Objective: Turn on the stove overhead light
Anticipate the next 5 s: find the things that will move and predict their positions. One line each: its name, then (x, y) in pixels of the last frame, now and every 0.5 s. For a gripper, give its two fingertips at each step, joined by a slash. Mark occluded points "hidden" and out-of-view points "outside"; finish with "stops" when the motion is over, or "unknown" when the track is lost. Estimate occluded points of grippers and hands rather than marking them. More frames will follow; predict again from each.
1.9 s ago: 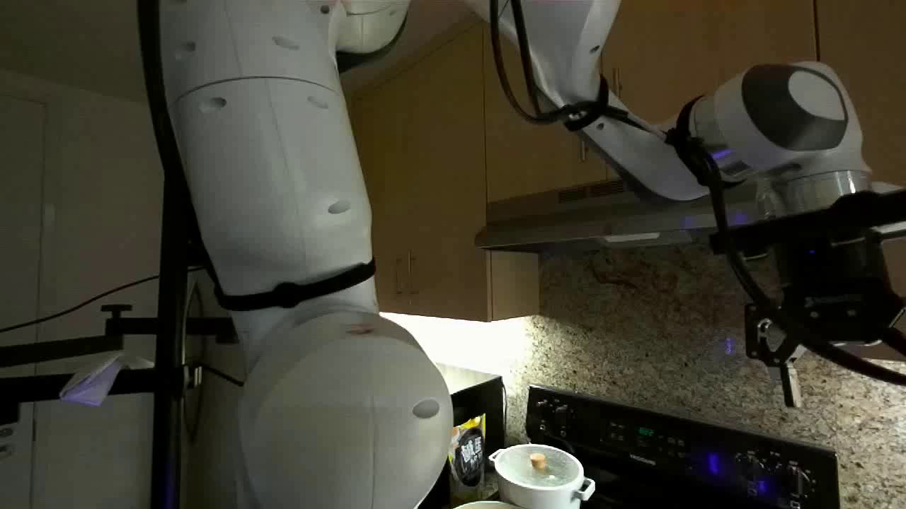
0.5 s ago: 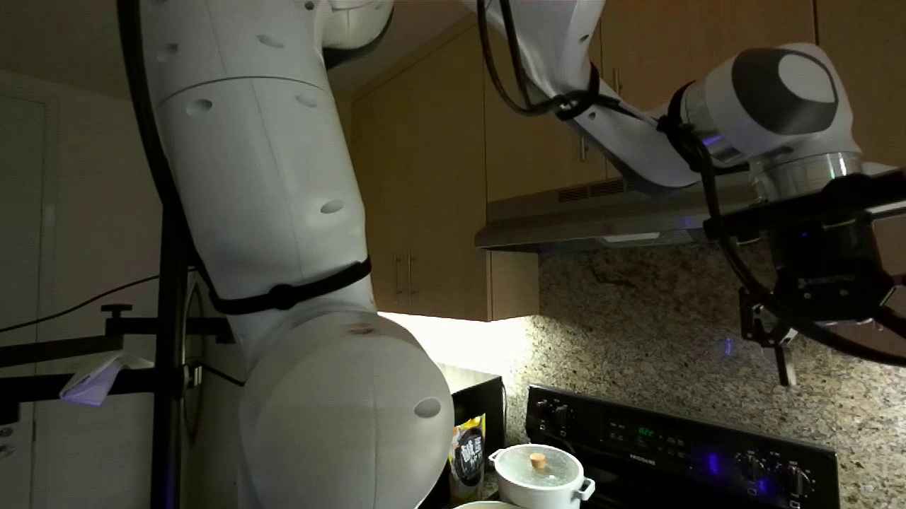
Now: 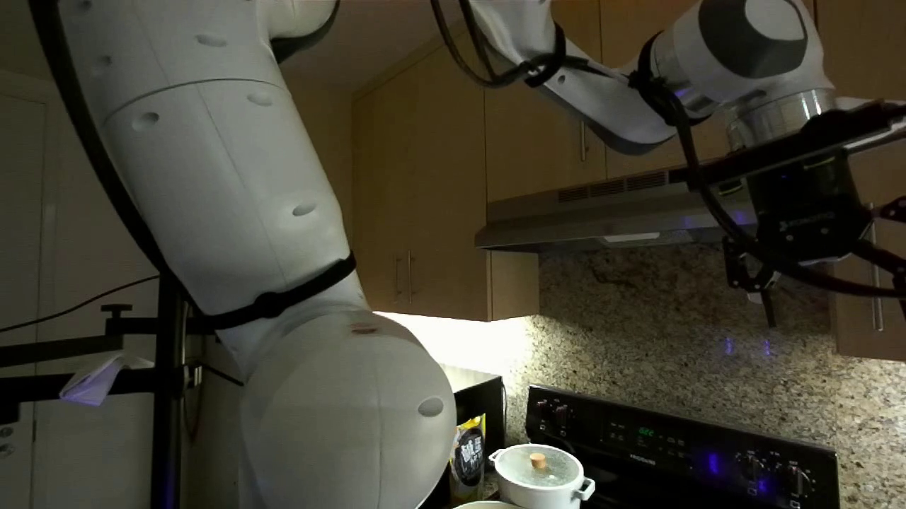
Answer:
gripper: outside/(784, 329) outside/(794, 287) (889, 220)/(777, 247) (861, 180)/(760, 211) (773, 161)/(699, 185) (698, 188)/(641, 195) (696, 194)/(640, 199) (674, 190)/(621, 196) (676, 183)/(623, 191) (678, 167)/(628, 177) (686, 165)/(639, 180)

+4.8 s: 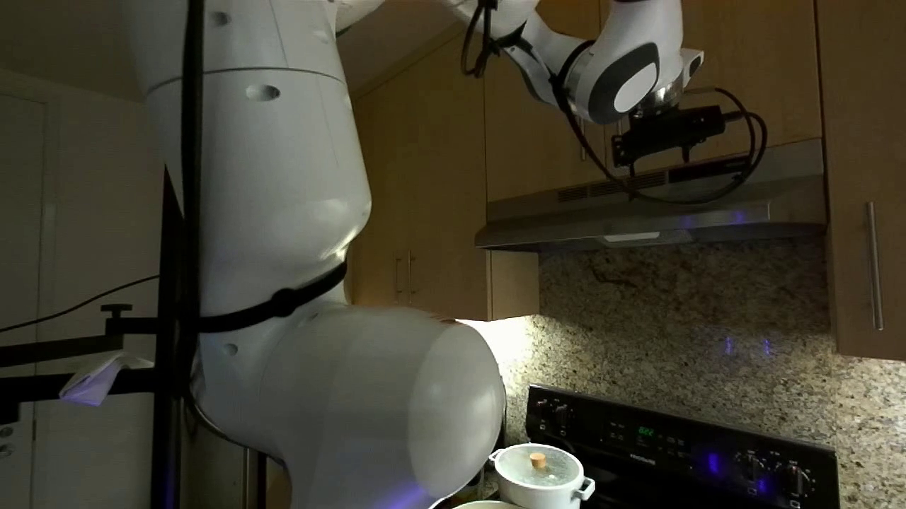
gripper: (683, 161)/(635, 174) (685, 175)/(639, 189) (684, 173)/(639, 188) (655, 169)/(613, 180) (668, 181)/(625, 190) (675, 171)/(633, 180) (690, 172)/(646, 182) (692, 174)/(647, 184) stops

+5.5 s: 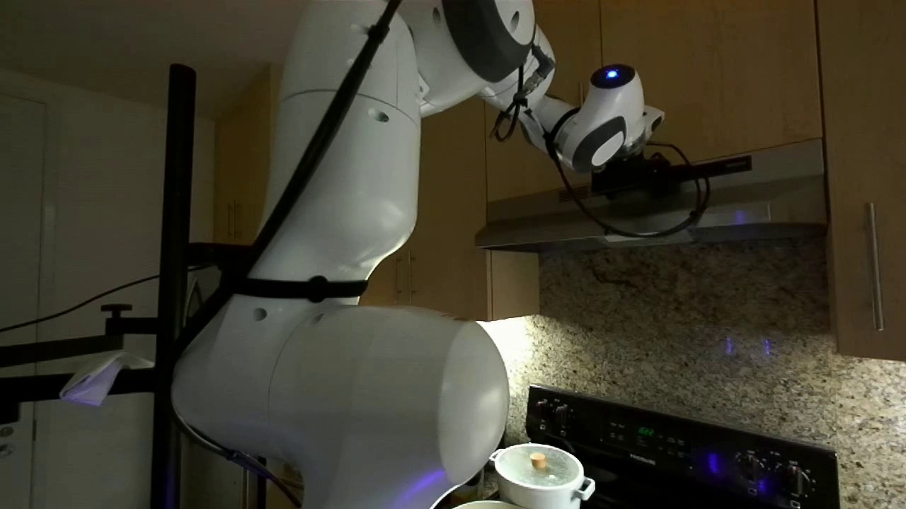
gripper: (648, 188)/(609, 195) (643, 189)/(605, 195) (660, 185)/(620, 191) (677, 178)/(635, 183) (702, 156)/(657, 163) (665, 174)/(625, 176) (682, 180)/(640, 181) (675, 175)/(634, 174) (676, 173)/(636, 172) (679, 173)/(638, 172) (686, 171)/(645, 170)

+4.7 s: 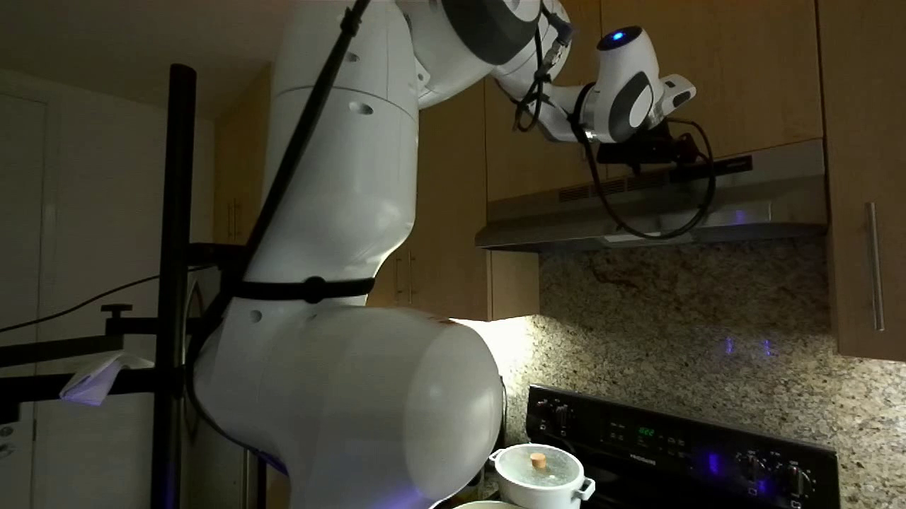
gripper: (681, 172)/(640, 171) (692, 171)/(650, 170) (688, 172)/(647, 171) (687, 173)/(646, 172) (657, 189)/(618, 186) (636, 198)/(599, 194) (667, 178)/(627, 176) (676, 171)/(635, 170) stops

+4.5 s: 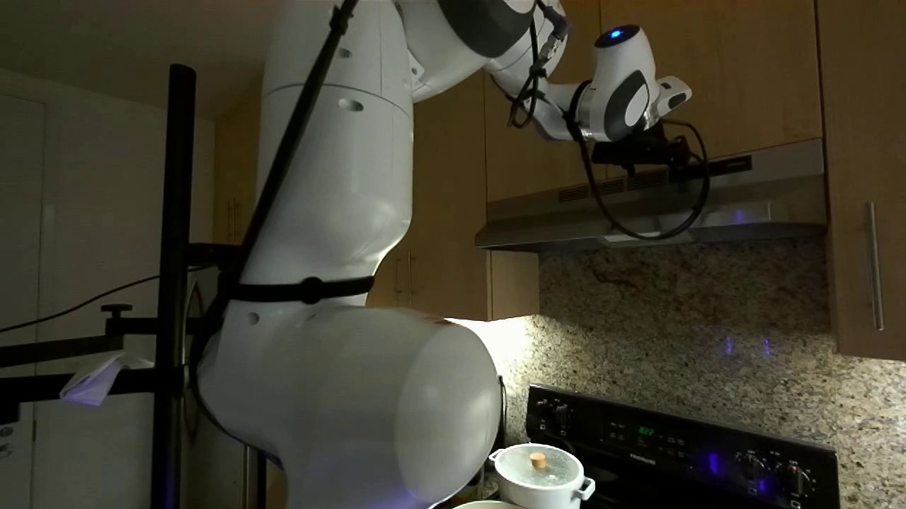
gripper: (675, 175)/(634, 174) (677, 173)/(637, 172) (679, 173)/(639, 172) (681, 173)/(640, 172) (681, 175)/(640, 174) (680, 176)/(640, 175) (679, 182)/(639, 181) (676, 181)/(637, 179) (651, 162)/(612, 161) (674, 172)/(632, 171) (682, 174)/(639, 173)

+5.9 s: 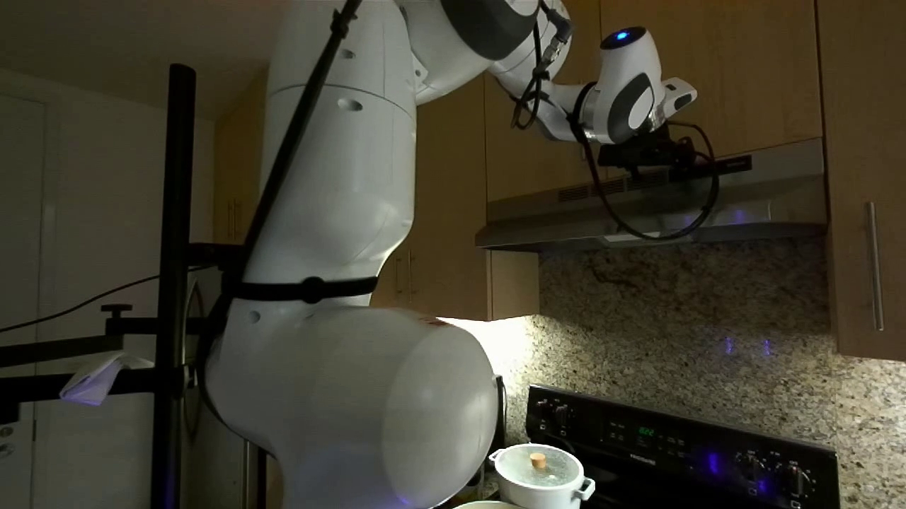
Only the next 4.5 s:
gripper: (679, 177)/(638, 176) (680, 177)/(639, 176) (679, 178)/(638, 177) (663, 180)/(624, 179) (661, 176)/(622, 176) (662, 163)/(623, 165) (679, 146)/(636, 153) (704, 134)/(656, 147) (711, 159)/(662, 169) (677, 178)/(631, 183)

